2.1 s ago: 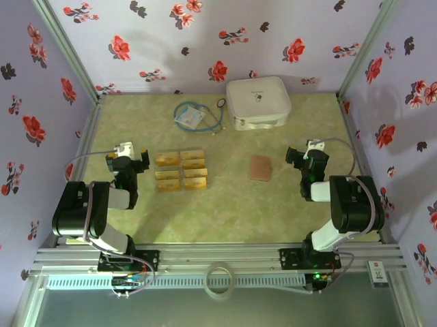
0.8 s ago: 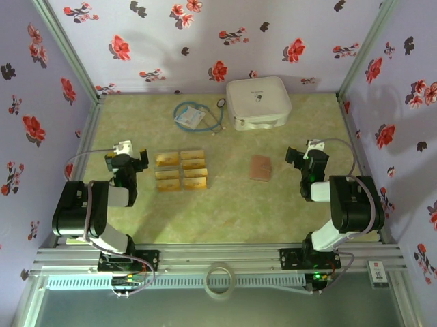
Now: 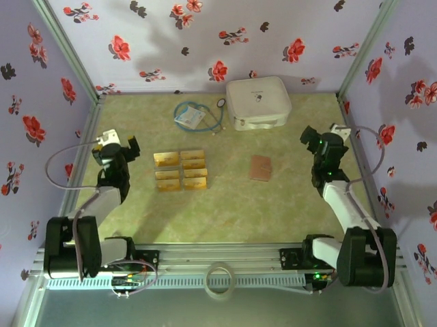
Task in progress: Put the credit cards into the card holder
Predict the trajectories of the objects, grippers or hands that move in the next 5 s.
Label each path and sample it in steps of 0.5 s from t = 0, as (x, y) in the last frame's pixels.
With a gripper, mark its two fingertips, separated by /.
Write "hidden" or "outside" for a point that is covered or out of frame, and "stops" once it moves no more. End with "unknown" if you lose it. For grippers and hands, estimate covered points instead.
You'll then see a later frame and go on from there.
clear stand with gold cards: (181, 170) (181, 170) (181, 170) (181, 170) (181, 170) (182, 170) (182, 170) (192, 163) (211, 152) (217, 149) (217, 149)
robot's left gripper: (103, 146)/(128, 138) (111, 152)/(134, 140) (135, 174)/(158, 165) (147, 175)/(168, 167) (153, 171)/(173, 164) (155, 170)/(174, 163) (158, 171)/(177, 164) (168, 164)/(187, 158) (188, 150)/(207, 146) (193, 146)/(212, 143) (176, 139)/(195, 135)
robot's right gripper: (313, 130)/(335, 142) (286, 147)/(304, 158) (263, 169)/(280, 176) (239, 169)/(258, 171) (218, 183)/(236, 174) (208, 192)/(225, 181) (208, 187)/(225, 177) (219, 177)/(238, 169) (235, 166)/(255, 161) (237, 165)/(258, 161) (256, 165)/(278, 168)

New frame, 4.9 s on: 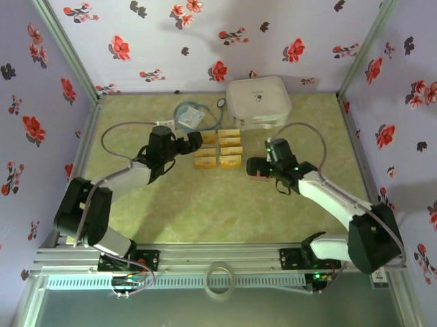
pink leather card holder: (260, 168) (260, 168) (260, 168) (260, 168) (260, 168) (261, 168) (258, 168) (212, 157) (199, 154) (195, 152) (194, 152)
robot's left gripper: (180, 139)/(199, 135) (164, 156)/(184, 149) (161, 172)/(182, 164) (166, 177)/(187, 169) (168, 177)/(189, 171) (169, 178)/(190, 170) (171, 173)/(190, 163) (185, 164)/(199, 153) (184, 153)/(191, 141) (187, 147)/(190, 139) (186, 144)/(187, 140)
robot's right gripper: (251, 165)/(273, 165) (268, 174)/(282, 181) (269, 176)/(276, 184) (266, 175)/(271, 181) (265, 174)/(269, 178) (266, 175)/(266, 175) (263, 172)/(263, 172) (225, 163)/(225, 163) (209, 159)/(209, 159) (204, 159)/(204, 159) (204, 157)/(204, 157)

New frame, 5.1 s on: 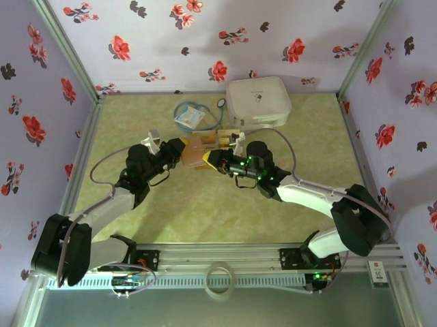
pink leather card holder: (194, 152) (191, 163) (194, 167) (195, 166) (195, 166) (195, 167) (196, 168) (197, 175) (198, 182) (205, 188) (211, 191)
robot's left gripper: (186, 143)/(187, 141) (184, 154)/(185, 153) (188, 156)/(188, 155) (189, 155)/(190, 154) (191, 155)/(192, 154) (191, 155)/(192, 154) (191, 155)/(192, 155) (188, 166)/(194, 161) (190, 174)/(197, 168) (184, 177)/(193, 171) (183, 185)/(196, 179)
robot's right gripper: (204, 157)/(205, 158) (218, 153)/(232, 157) (201, 164)/(218, 162) (193, 165)/(209, 163) (231, 172)/(243, 172) (213, 164)/(226, 166) (209, 163)/(212, 164) (209, 161)/(209, 161) (203, 166)/(203, 166) (212, 170)/(212, 170) (224, 175)/(224, 175)

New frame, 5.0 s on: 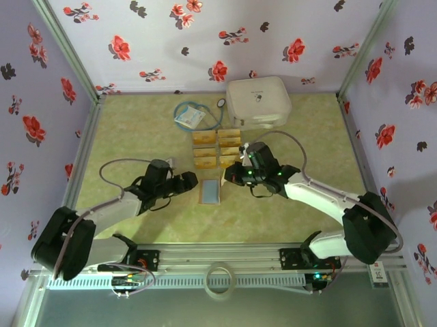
pink leather card holder: (211, 191) (214, 191) (220, 191) (222, 192) (221, 191) (221, 191) (220, 191) (220, 190) (221, 189) (222, 187) (217, 189)
robot's left gripper: (184, 185)/(196, 179) (192, 185)/(208, 182) (194, 185)/(211, 184) (200, 184)/(212, 183) (204, 184)/(209, 183) (202, 182)/(207, 182) (202, 179)/(207, 179) (204, 180)/(206, 180) (208, 177)/(208, 177) (212, 176)/(212, 176) (204, 179)/(204, 179)
robot's right gripper: (225, 175)/(225, 175) (236, 180)/(236, 180) (248, 186)/(248, 186) (249, 190)/(249, 191) (247, 182)/(254, 185) (230, 185)/(235, 186) (230, 191)/(233, 192) (229, 190)/(232, 191) (228, 189)/(231, 190) (233, 189)/(235, 190) (236, 177)/(239, 178)

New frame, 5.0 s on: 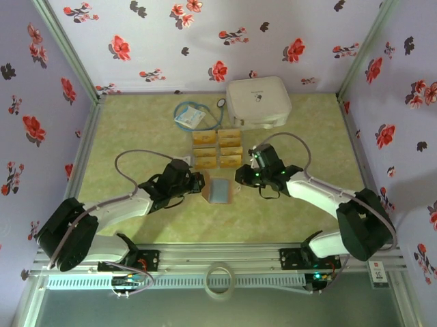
robot's left gripper: (204, 179)/(204, 179) (196, 184)/(198, 183) (184, 190)/(194, 190) (182, 191)/(192, 191) (179, 186)/(192, 185) (187, 175)/(201, 173) (196, 183)/(207, 181) (195, 188)/(204, 188) (193, 186)/(202, 187) (196, 180)/(207, 181) (196, 190)/(206, 191)
robot's right gripper: (236, 177)/(239, 178) (220, 188)/(222, 188) (223, 192)/(225, 192) (222, 191)/(225, 191) (221, 181)/(225, 181) (228, 181)/(232, 181) (228, 181)/(233, 182) (224, 180)/(228, 181) stops

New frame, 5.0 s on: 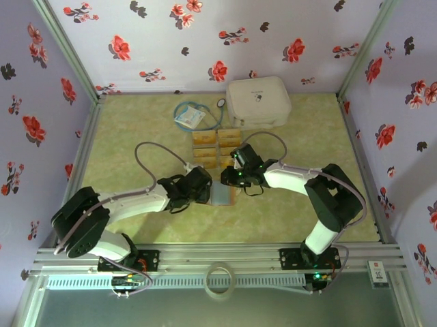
robot's left gripper: (196, 190)/(206, 191) (196, 194)/(206, 194) (196, 193)/(208, 194) (196, 192)/(210, 193) (196, 192)/(211, 193) (195, 192)/(211, 194) (200, 190)/(215, 193) (199, 192)/(212, 194) stops
robot's right gripper: (223, 180)/(227, 180) (222, 181)/(226, 182) (222, 183)/(226, 183) (221, 184)/(225, 185) (218, 184)/(222, 184) (218, 184)/(222, 184) (217, 183)/(221, 183) (215, 182)/(223, 183) stops

